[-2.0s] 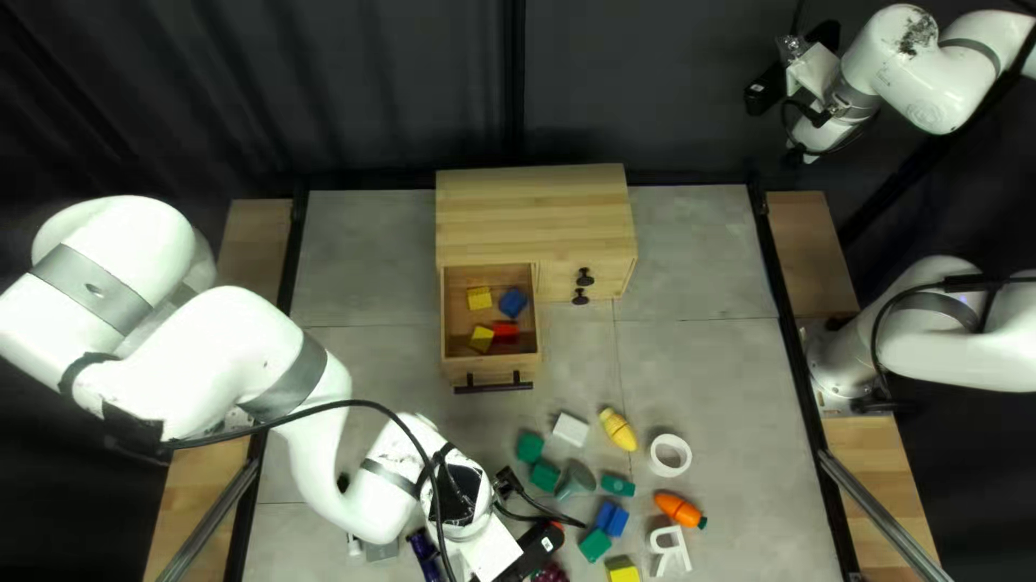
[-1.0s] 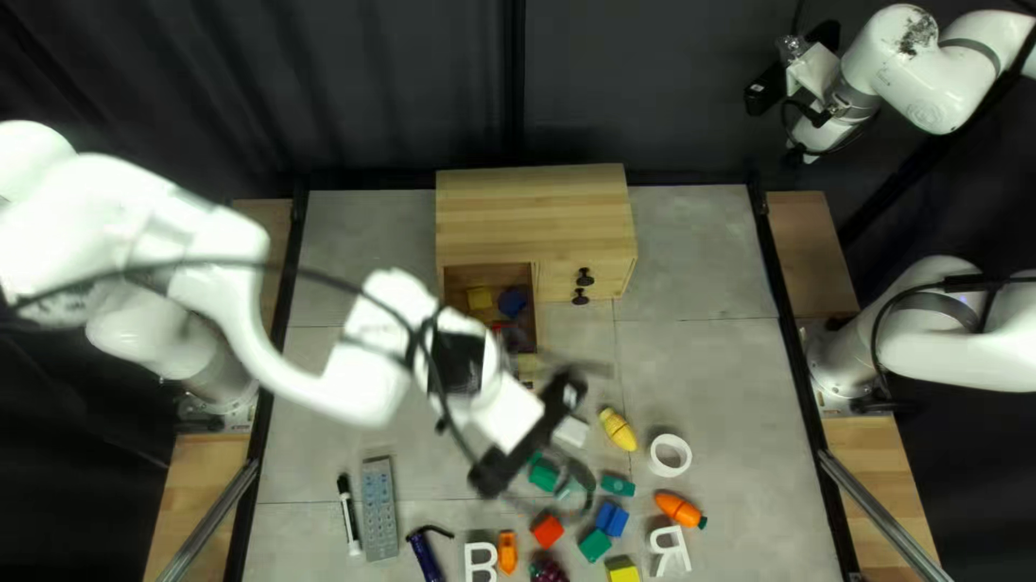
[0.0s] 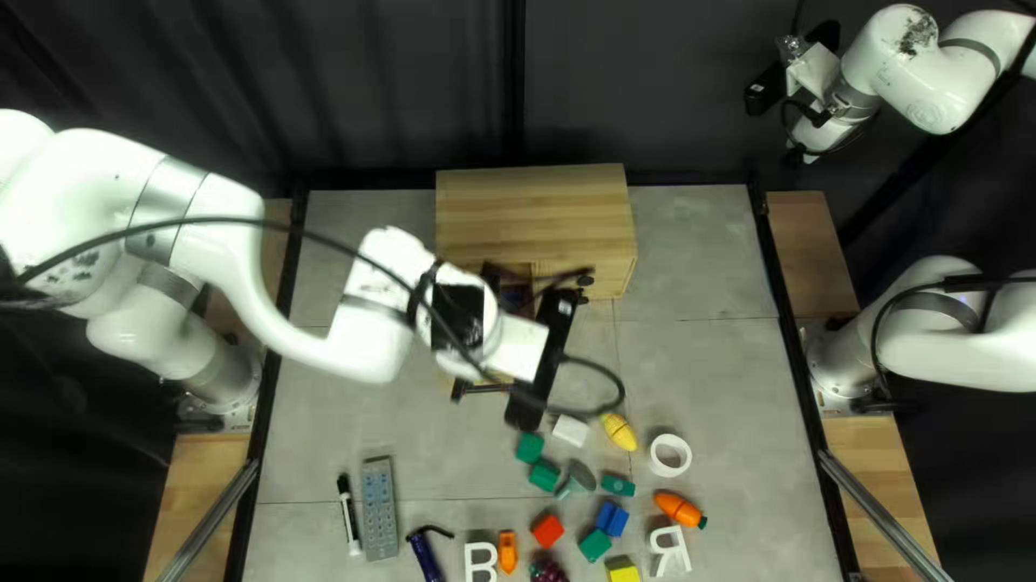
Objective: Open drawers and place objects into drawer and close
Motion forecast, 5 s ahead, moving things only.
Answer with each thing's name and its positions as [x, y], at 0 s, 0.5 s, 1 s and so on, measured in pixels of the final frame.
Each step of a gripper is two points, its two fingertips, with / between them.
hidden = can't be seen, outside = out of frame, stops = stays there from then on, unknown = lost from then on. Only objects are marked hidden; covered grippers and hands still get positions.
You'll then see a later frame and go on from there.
small orange toy: [507, 551] [507, 551] [507, 551] hidden hidden hidden hidden hidden hidden hidden [484, 304]
left gripper: [502, 318]/[484, 370] [509, 401]/[489, 453] [511, 475]/[498, 528] [508, 521]/[513, 574] [504, 528]/[512, 574] [503, 531]/[512, 571] [501, 535]/[506, 573] [501, 466]/[507, 504] [502, 384]/[509, 422] [496, 309]/[504, 346] [469, 305]/[475, 353]

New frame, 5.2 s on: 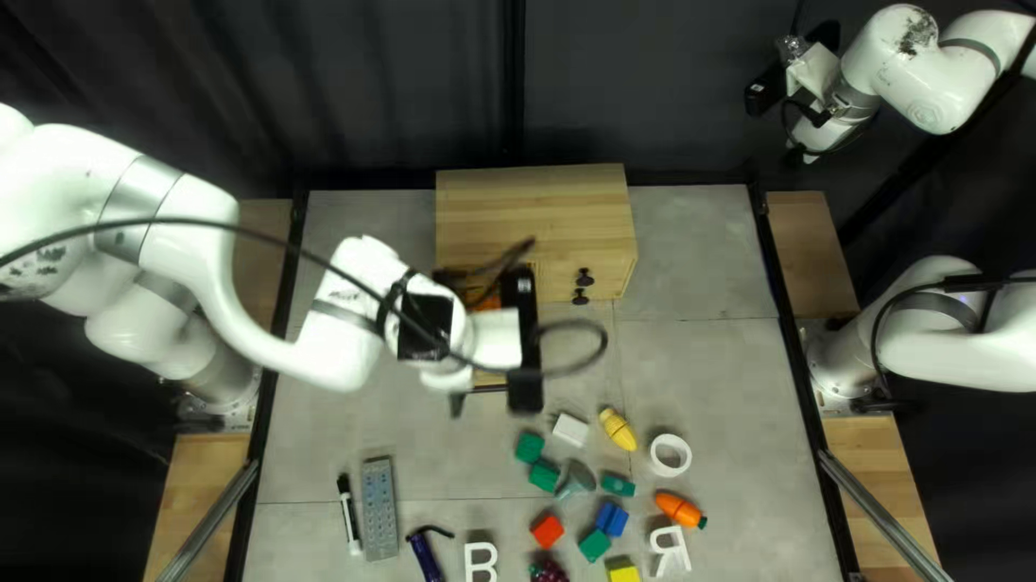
left gripper: [456, 322]/[458, 380] [414, 411]/[390, 464] outside outside outside outside outside outside outside outside outside
right gripper: [788, 162]/[816, 129] [788, 162]/[816, 129] [788, 162]/[816, 129] [788, 162]/[816, 129] [749, 209]/[774, 171] [689, 284]/[709, 237] [652, 339]/[666, 286] [652, 394]/[656, 338] [645, 453]/[648, 400] [630, 451]/[646, 404] [615, 449]/[644, 409]

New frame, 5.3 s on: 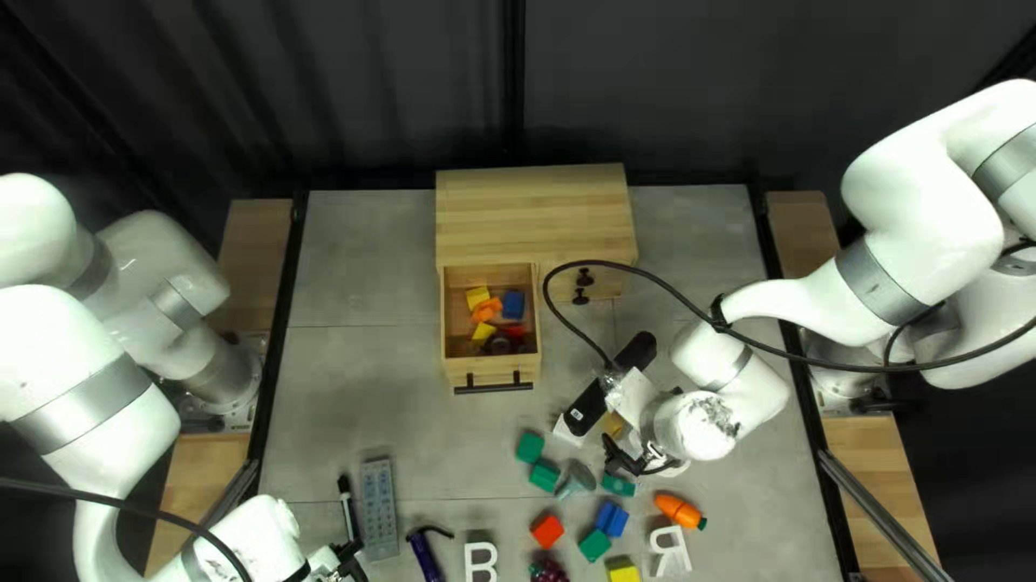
yellow toy corn: [618, 428] [615, 428] [614, 426] [596, 369] [543, 310] [511, 300] stops
right gripper: [605, 448]/[643, 412] [605, 441]/[630, 418] [607, 435]/[627, 418] [589, 379]/[608, 360] [537, 321]/[554, 302] [506, 318]/[528, 289] [531, 376]/[560, 331] [565, 453]/[589, 404] [559, 453]/[583, 404] stops

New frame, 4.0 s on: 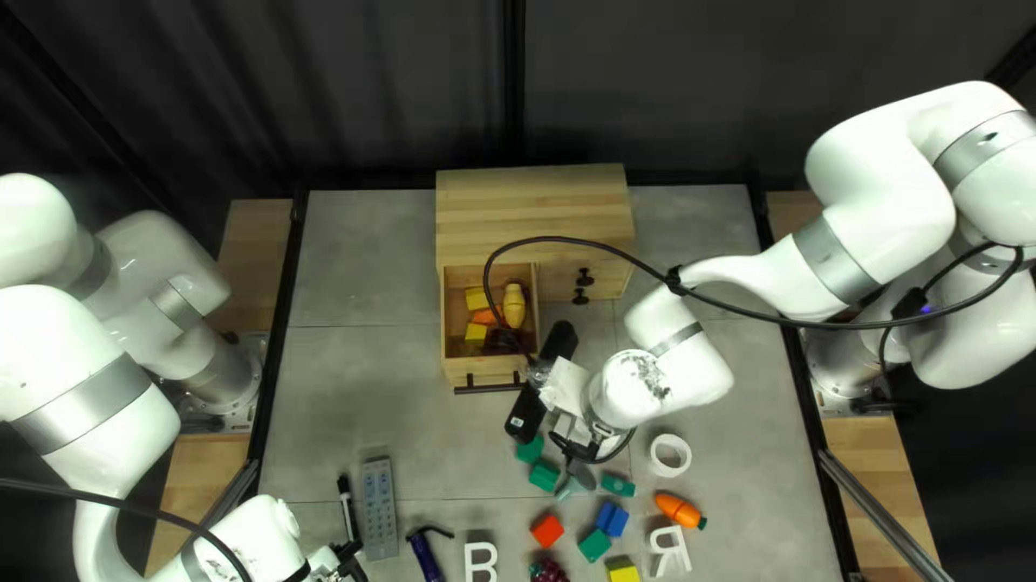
white block: [570, 430] [570, 430] [570, 430] [570, 430] [569, 431] [567, 431] [564, 416] [538, 358] [516, 321] [516, 329] [516, 330]
right gripper: [559, 453]/[583, 404] [559, 451]/[582, 406] [560, 449]/[581, 408] [560, 448]/[580, 411] [561, 447]/[577, 414] [561, 445]/[574, 417] [559, 429]/[570, 403] [533, 371]/[545, 345] [512, 334]/[527, 296] [542, 380]/[555, 329] [596, 456]/[599, 402]

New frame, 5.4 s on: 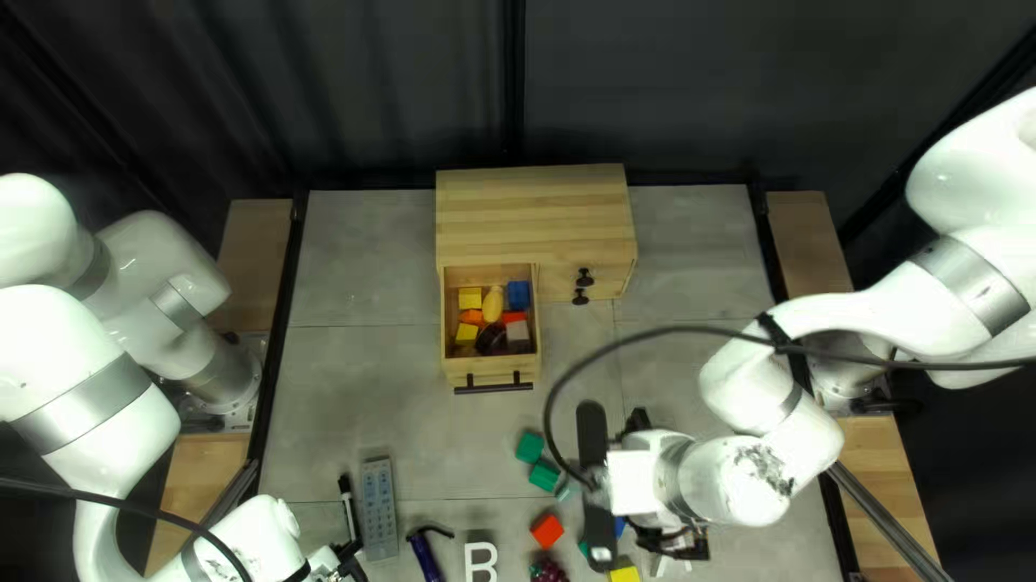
right gripper: [644, 522]/[638, 466] [643, 513]/[616, 464] [641, 511]/[610, 464] [641, 534]/[602, 495] [639, 543]/[598, 508] [636, 539]/[596, 506] [633, 535]/[595, 504] [624, 529]/[599, 509] [625, 529]/[600, 509] [620, 508]/[596, 489] [576, 451]/[563, 424]

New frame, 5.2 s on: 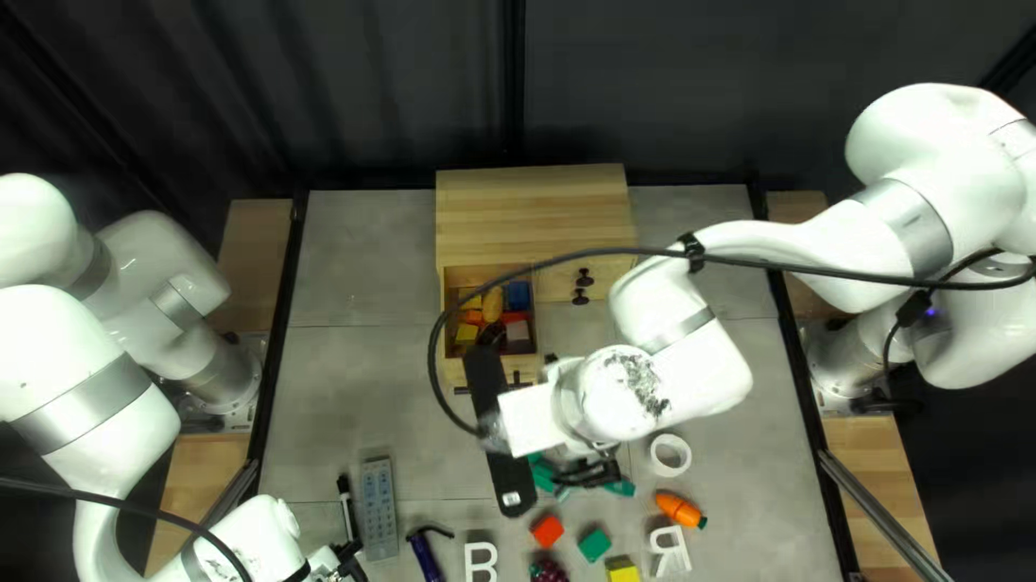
right gripper: [562, 432]/[552, 403] [522, 362]/[518, 330] [494, 349]/[489, 307] [567, 441]/[590, 393] [722, 561]/[759, 517] [716, 560]/[755, 518] [701, 553]/[738, 511] [691, 546]/[724, 501] [680, 541]/[712, 497] [680, 539]/[709, 499] [683, 529]/[699, 506]

